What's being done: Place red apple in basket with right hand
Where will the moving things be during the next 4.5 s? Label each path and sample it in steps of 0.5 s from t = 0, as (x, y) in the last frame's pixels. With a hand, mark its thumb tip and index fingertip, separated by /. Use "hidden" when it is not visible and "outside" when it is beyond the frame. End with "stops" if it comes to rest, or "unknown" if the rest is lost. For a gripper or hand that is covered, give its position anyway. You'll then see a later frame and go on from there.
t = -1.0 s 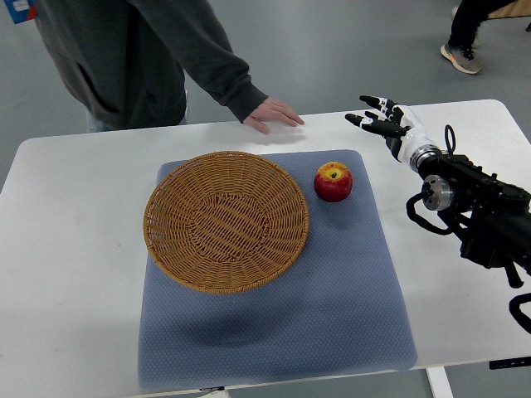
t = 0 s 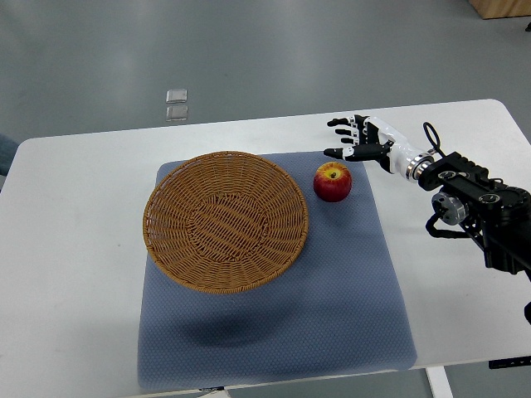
red apple: (333, 182) (333, 182) (333, 182) (333, 182) (335, 176) (308, 139) (239, 161) (233, 224) (230, 222) (227, 219)
white and black robot hand: (324, 153)/(328, 124) (323, 169)/(319, 138) (321, 186)/(310, 153) (324, 201)/(311, 170) (321, 198)/(311, 170) (293, 163)/(281, 133) (231, 190)/(208, 161) (230, 243)/(203, 219) (216, 204)/(188, 171) (267, 116)/(267, 81)

